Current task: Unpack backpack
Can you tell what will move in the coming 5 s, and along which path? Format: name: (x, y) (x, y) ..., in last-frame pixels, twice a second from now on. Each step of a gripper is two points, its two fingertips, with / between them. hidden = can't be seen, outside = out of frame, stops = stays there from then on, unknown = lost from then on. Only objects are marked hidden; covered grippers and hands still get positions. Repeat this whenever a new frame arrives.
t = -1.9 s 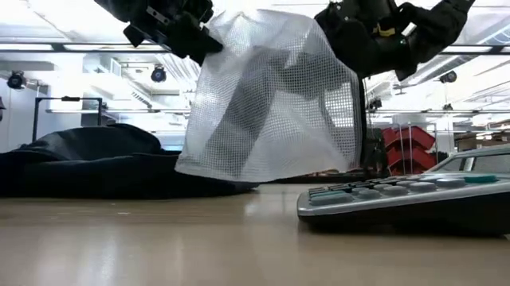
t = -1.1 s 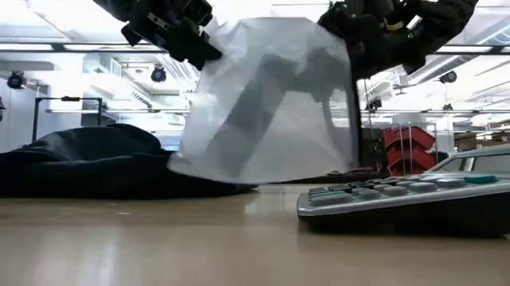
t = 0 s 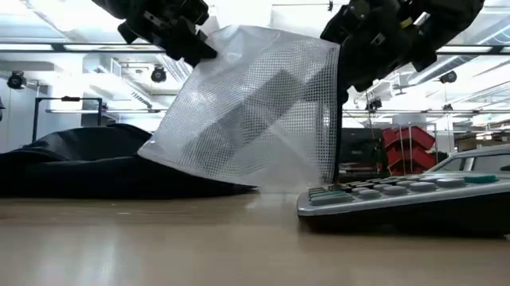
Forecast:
white mesh zipper pouch: (252, 111) (245, 111) (269, 94) (264, 100) (258, 110) (254, 127) (256, 142) (255, 146) (256, 151) (239, 137) (240, 133)
long flat dark packet: (245, 123) (233, 126) (245, 107) (274, 101) (338, 98) (402, 122) (395, 168) (385, 175) stops
left gripper: (217, 56)/(215, 52) (218, 54)/(217, 51) (220, 54)/(218, 51) (214, 57)/(213, 54) (212, 62)/(210, 58) (209, 78)/(207, 75) (200, 109)/(200, 106) (201, 116)/(203, 112) (202, 112)/(204, 108) (200, 81)/(203, 77) (208, 86)/(203, 73)
right gripper: (293, 92)/(303, 100) (269, 103)/(277, 111) (259, 64)/(263, 71) (289, 66)/(293, 73) (334, 65)/(338, 70) (375, 98)/(380, 101) (371, 165)/(379, 167) (359, 163)/(375, 167) (330, 142)/(338, 154) (286, 73)/(290, 87) (267, 60)/(271, 74)

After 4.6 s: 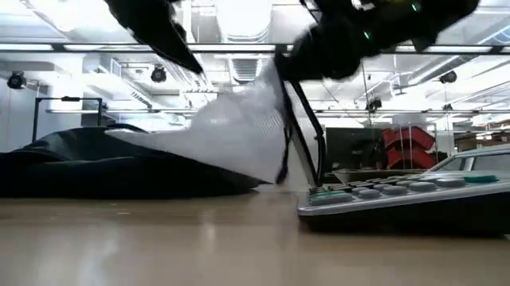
white mesh zipper pouch: (235, 133) (241, 133) (246, 132) (253, 132) (265, 139) (275, 145) stops
left gripper: (199, 74)/(202, 70) (210, 89)/(204, 74) (221, 104)/(205, 78) (229, 114)/(206, 80) (227, 101)/(207, 73) (227, 96)/(213, 72) (253, 86)/(242, 69) (282, 88)/(278, 80) (305, 94)/(301, 87) (309, 106)/(305, 95) (300, 114)/(295, 104)
right gripper: (277, 57)/(280, 71) (264, 61)/(269, 75) (252, 65)/(258, 78) (244, 68)/(249, 81) (250, 71)/(253, 81) (284, 80)/(288, 88) (329, 103)/(336, 118) (305, 88)/(308, 99) (302, 78)/(303, 92) (331, 77)/(335, 89) (395, 109)/(401, 115)

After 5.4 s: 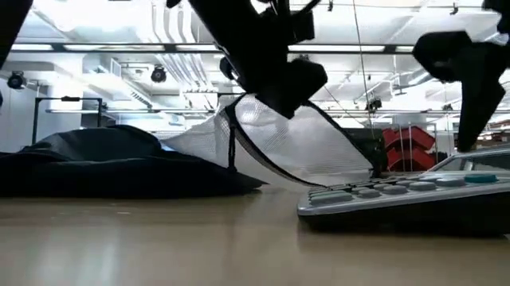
white mesh zipper pouch: (273, 145) (267, 145) (261, 146) (259, 146) (258, 146) (259, 146) (280, 137) (335, 83) (351, 91) (311, 103) (319, 126)
silver desk calculator: (422, 195) (401, 199) (379, 203) (338, 199) (300, 178) (327, 125) (348, 111) (376, 73) (351, 91) (301, 137) (305, 165)
left gripper: (290, 118)/(285, 110) (285, 123)/(281, 114) (279, 127)/(277, 118) (277, 128)/(274, 118) (274, 126)/(271, 117) (265, 122)/(262, 114) (284, 106)/(281, 99) (327, 24)/(320, 22) outside (375, 24)/(368, 24) (352, 71)/(345, 69)
right gripper: (459, 149)/(465, 151) (450, 144)/(479, 151) (441, 139)/(493, 151) (418, 138)/(458, 154) (393, 130)/(405, 148) (393, 94)/(404, 110) (387, 90)/(400, 100) (414, 52)/(426, 57) (390, 44)/(414, 64) (347, 99)/(367, 115) (378, 94)/(404, 110)

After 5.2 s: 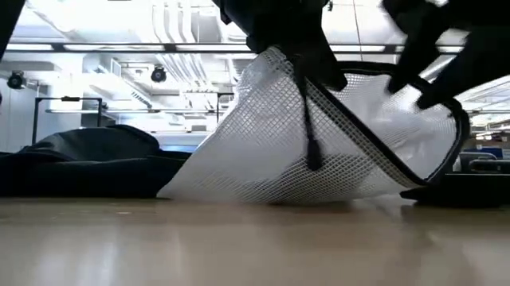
white mesh zipper pouch: (323, 135) (303, 141) (303, 141) (303, 141) (306, 143) (315, 139) (315, 133) (291, 136) (283, 139) (273, 138) (258, 137)
silver desk calculator: (307, 176) (291, 175) (291, 175) (291, 175) (293, 175) (293, 176) (283, 176) (258, 177) (251, 177) (246, 177) (236, 177)
black cylindrical item with silver band: (473, 164) (473, 164) (473, 164) (473, 164) (447, 104) (411, 53) (347, 101) (324, 155) (329, 171) (312, 170) (288, 169)
black power adapter with cable: (461, 190) (461, 190) (461, 190) (461, 190) (461, 190) (461, 190) (461, 190) (461, 190) (461, 190) (448, 189) (430, 188)
left gripper: (343, 90)/(336, 87) (309, 111)/(304, 107) (308, 110)/(304, 106) (310, 107)/(305, 103) (317, 105)/(312, 102) (324, 83)/(318, 82) (327, 57)/(320, 58) (321, 63)/(314, 65) (317, 71)/(311, 72) (315, 70)/(308, 71) (308, 71)/(302, 73)
right gripper: (390, 91)/(419, 107) (441, 113)/(453, 117) (507, 143)/(508, 147) (490, 159)/(508, 163) (450, 106)/(470, 113) (411, 53)/(433, 68) (353, 91)/(373, 114) (339, 119)/(358, 138) (367, 125)/(382, 142) (369, 141)/(379, 155) (367, 128)/(373, 135)

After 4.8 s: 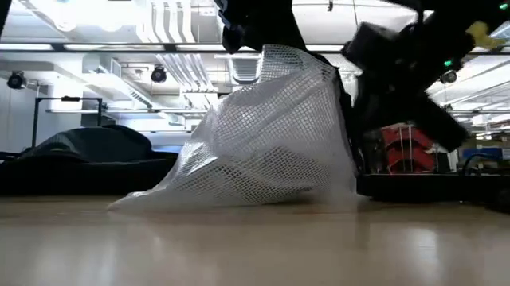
white mesh zipper pouch: (259, 137) (257, 139) (257, 139) (257, 139) (257, 139) (257, 139) (250, 142) (244, 144) (243, 143) stops
silver desk calculator: (239, 176) (231, 177) (229, 177) (229, 177) (229, 177) (229, 177) (228, 176) stops
black cylindrical item with silver band: (291, 169) (284, 169) (283, 168) stops
pink plastic-wrapped pack: hidden hidden hidden hidden hidden hidden hidden (421, 168) (421, 132) (366, 110) (312, 114)
left gripper: (311, 70)/(304, 71) (304, 74)/(298, 75) (299, 77)/(293, 78) (298, 77)/(292, 79) (298, 77)/(292, 79) (296, 78)/(289, 79) (291, 87)/(285, 87) (286, 95)/(280, 95) (288, 90)/(281, 91) (291, 78)/(285, 79) (292, 70)/(286, 71)
right gripper: (351, 127)/(356, 135) (392, 130)/(398, 134) (404, 158)/(417, 159) (407, 176)/(438, 176) (410, 181)/(445, 181) (412, 181)/(462, 181) (410, 174)/(457, 177) (408, 167)/(451, 172) (405, 121)/(438, 142) (363, 107)/(380, 127) (317, 113)/(315, 138)

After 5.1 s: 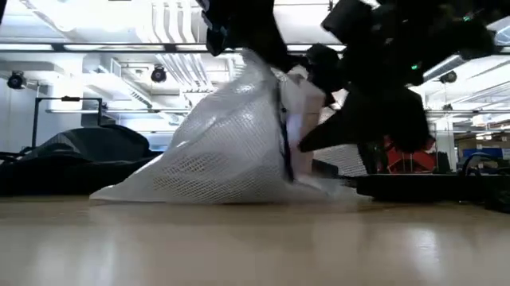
pink plastic-wrapped pack: (301, 123) (279, 99) (258, 122) (242, 146) (239, 151) stops
right gripper: (307, 119)/(300, 149) (279, 91)/(277, 113) (280, 91)/(277, 125) (356, 133)/(367, 140) (375, 147)/(383, 147) (361, 166)/(370, 167) (360, 176)/(370, 177) (370, 178)/(379, 179) (377, 176)/(385, 177) (379, 170)/(386, 171) (389, 152)/(395, 153)

